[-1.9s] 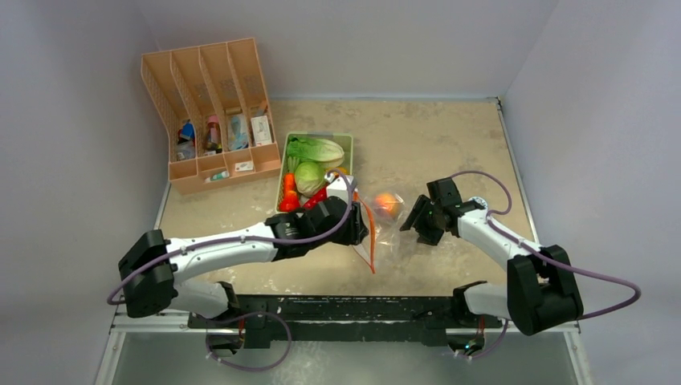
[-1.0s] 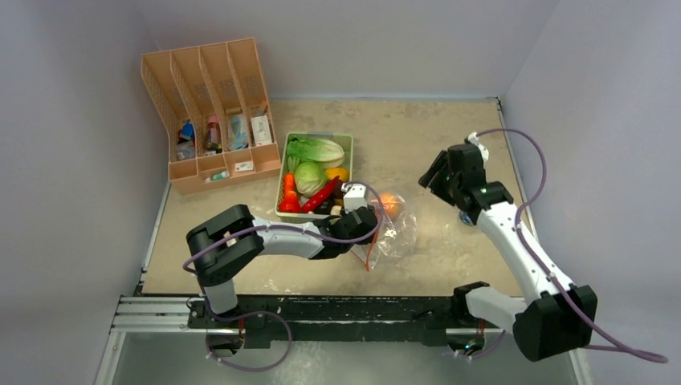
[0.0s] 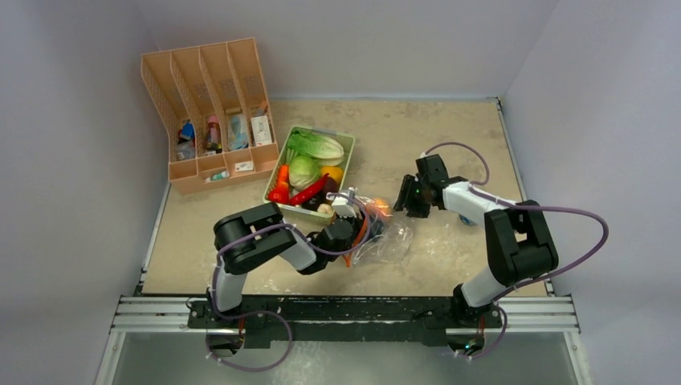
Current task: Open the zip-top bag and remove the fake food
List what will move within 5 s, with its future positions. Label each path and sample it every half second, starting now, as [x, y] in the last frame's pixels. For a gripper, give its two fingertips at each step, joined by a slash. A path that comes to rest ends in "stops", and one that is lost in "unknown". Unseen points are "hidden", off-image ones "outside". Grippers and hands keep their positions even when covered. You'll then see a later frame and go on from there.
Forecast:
clear zip-top bag with orange zipper: [379, 231] [376, 230] [372, 228] [371, 226] [371, 226] [373, 231] [375, 235] [374, 232] [370, 227] [366, 222] [358, 214]
fake peach: [379, 210] [376, 211] [372, 210] [371, 207] [374, 214] [374, 222] [372, 224] [373, 222] [374, 218] [374, 214] [366, 204]
robot's left gripper: [371, 221]/[385, 222] [364, 222]/[379, 222] [361, 222]/[380, 223] [370, 216]/[384, 217] [363, 224]/[382, 225] [362, 224]/[383, 226] [370, 224]/[391, 228] [366, 220]/[385, 223] [365, 217]/[386, 220] [367, 221]/[387, 225] [355, 221]/[376, 226]
robot's right gripper: [395, 209]/[407, 214] [386, 184]/[399, 187] [383, 213]/[395, 214] [381, 222]/[392, 222] [390, 204]/[404, 205] [380, 210]/[392, 213] [377, 210]/[388, 212] [394, 208]/[410, 212] [393, 233]/[412, 242] [397, 215]/[400, 217] [389, 203]/[409, 211]

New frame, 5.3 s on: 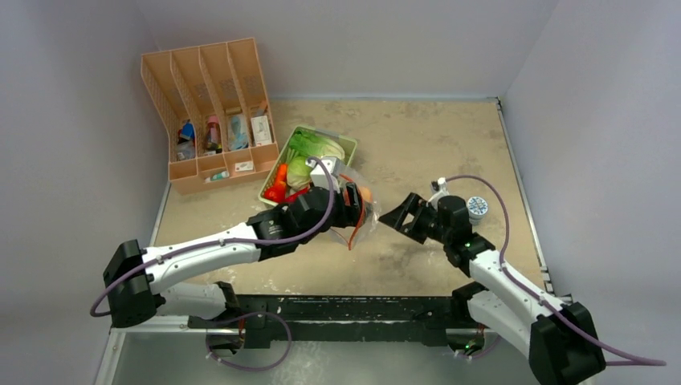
clear zip-top bag with orange zipper: [352, 208] [352, 206] [353, 203] [374, 188] [399, 186] [405, 193] [401, 195] stops
fake peach: [360, 198] [360, 191] [362, 188] [347, 195] hidden hidden hidden [314, 190] [307, 180] [312, 194] [311, 191]
robot's left gripper: [348, 203]/[370, 206] [351, 200]/[371, 199] [356, 195]/[373, 193] [342, 204]/[361, 202] [306, 210]/[328, 207] [285, 181]/[307, 175] [295, 195]/[315, 189] [307, 204]/[327, 200] [300, 187]/[323, 183] [301, 196]/[319, 194] [300, 195]/[318, 193]
robot's right gripper: [380, 217]/[396, 227] [374, 209]/[382, 217] [368, 211]/[375, 221] [388, 202]/[388, 202] [427, 201]/[427, 201] [427, 207]/[427, 207] [424, 210]/[424, 210] [422, 206]/[425, 208] [424, 185]/[439, 194] [423, 189]/[438, 198] [421, 189]/[435, 198]

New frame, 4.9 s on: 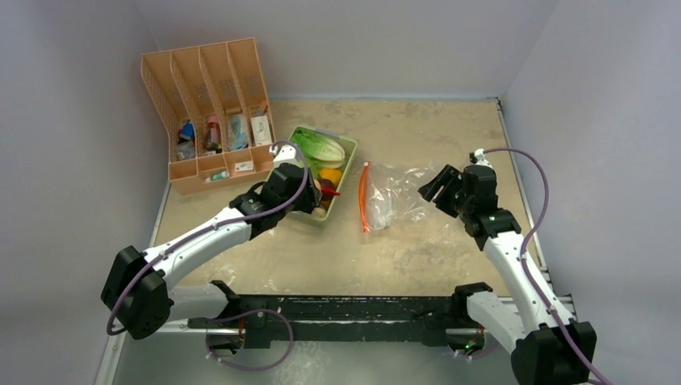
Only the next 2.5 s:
robot's left gripper: [302, 195]/[316, 193] [299, 195]/[321, 192] [291, 192]/[323, 186] [287, 187]/[319, 180] [269, 159]/[303, 150] [236, 147]/[274, 145]
robot's right gripper: [421, 189]/[435, 198] [419, 193]/[433, 202] [418, 195]/[432, 204] [418, 195]/[432, 204] [433, 170]/[458, 181] [444, 142]/[474, 150]

